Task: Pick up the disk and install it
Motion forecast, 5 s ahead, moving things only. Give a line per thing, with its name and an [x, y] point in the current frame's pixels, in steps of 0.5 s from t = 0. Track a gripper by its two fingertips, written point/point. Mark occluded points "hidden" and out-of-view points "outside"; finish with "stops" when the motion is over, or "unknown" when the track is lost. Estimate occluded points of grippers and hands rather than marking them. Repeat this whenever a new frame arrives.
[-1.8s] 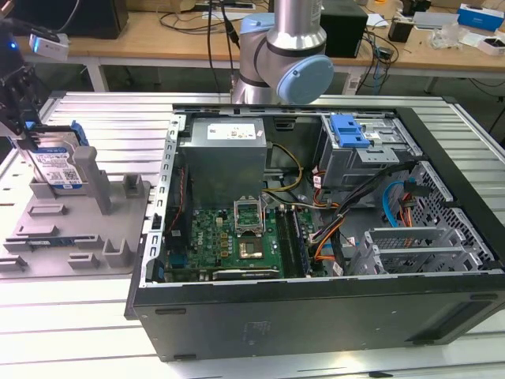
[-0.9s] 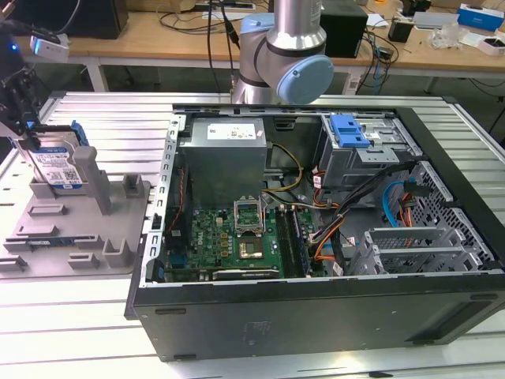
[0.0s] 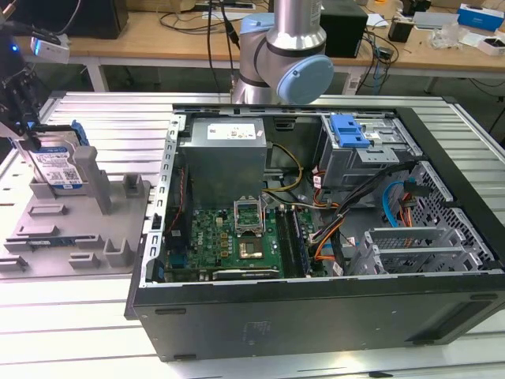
hard disk in blue caddy: [56, 162] [56, 162] [56, 161] [55, 159] [52, 153] [50, 147] [47, 140] [44, 133] [40, 122] [34, 104] [30, 96]
gripper: [35, 139]/[29, 149] [36, 139]/[29, 149] [36, 139]/[29, 149] [35, 137]/[28, 147] [32, 133]/[25, 142] [29, 127]/[22, 136] [24, 118]/[16, 127] [19, 109]/[11, 119] [14, 101]/[6, 110] [2, 78]/outside outside

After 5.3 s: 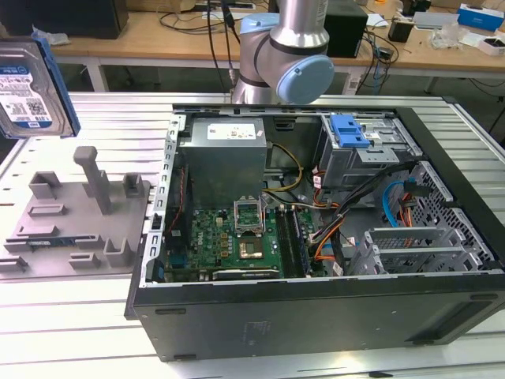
hard disk in blue caddy: [27, 88] [22, 78] [16, 66] [14, 59] [13, 56] [12, 53] [21, 57] [33, 61] [46, 64] [60, 66] [74, 69]
gripper: outside outside outside outside outside outside outside outside [7, 28]/outside [26, 31]/[16, 40] [45, 35]/[36, 44]

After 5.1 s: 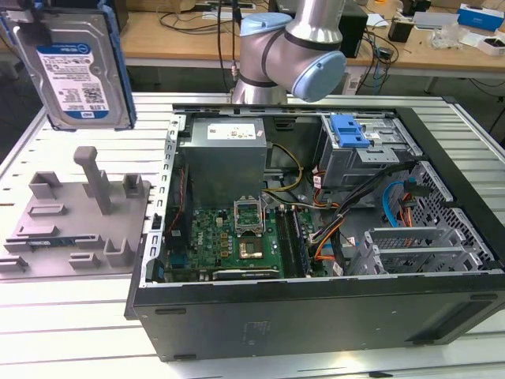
hard disk in blue caddy: [77, 69] [100, 74] [122, 79] [140, 83] [160, 87] [185, 93] [217, 99] [241, 104] [269, 110] [298, 118] [319, 124]
gripper: [48, 35]/[39, 44] [69, 39]/[61, 48] [91, 43]/[84, 52] [111, 46]/[105, 56] [131, 50]/[127, 61] [153, 55]/[150, 65] [189, 61]/[188, 73] [214, 66]/[214, 78] [240, 72]/[242, 85] [272, 80]/[276, 93] [297, 86]/[302, 100]

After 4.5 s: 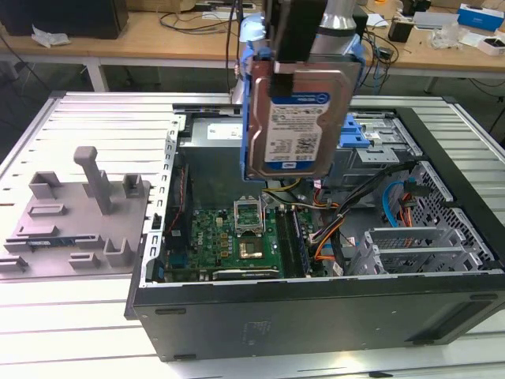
hard disk in blue caddy: [298, 118] [319, 124] [324, 125] [324, 126] [324, 126] [324, 126] [324, 126] [327, 131] [330, 137] [331, 141] [340, 145]
gripper: [272, 80]/[276, 93] [297, 86]/[302, 100] [298, 87]/[304, 101] [298, 87]/[304, 101] [298, 87]/[304, 101] [298, 87]/[304, 101] [298, 87]/[304, 101] [300, 92]/[306, 107] [302, 98]/[308, 113] [304, 102]/[309, 118] [308, 107]/[314, 124]

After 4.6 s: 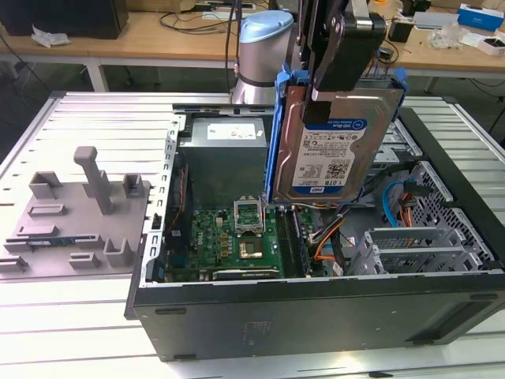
hard disk in blue caddy: [331, 142] [343, 146] [354, 150] [365, 154] [376, 158] [393, 159] [408, 161] [425, 162] [440, 164] [451, 165] [462, 166]
gripper: [304, 102]/[309, 118] [310, 108]/[316, 125] [320, 113]/[326, 130] [336, 117]/[343, 135] [351, 119]/[360, 137] [370, 120]/[380, 138] [388, 121]/[399, 139] [407, 124]/[419, 142] [429, 126]/[443, 144] [442, 127]/[457, 145] [449, 128]/[464, 147]

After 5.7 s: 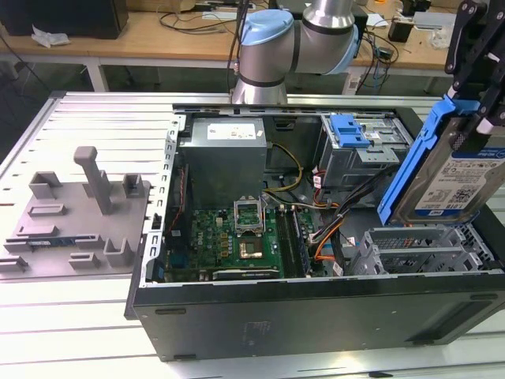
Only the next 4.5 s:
hard disk in blue caddy: [462, 166] [461, 166] [461, 167] [461, 167] [461, 168] [461, 170] [461, 171] [460, 173] stops
gripper: [449, 129]/[464, 147] [448, 129]/[464, 147] [448, 130]/[463, 148] [448, 130]/[463, 148] [448, 131]/[464, 150] [448, 133]/[464, 151] [448, 134]/[464, 153] [447, 137]/[463, 155] [446, 139]/[462, 158] [446, 142]/[462, 160]

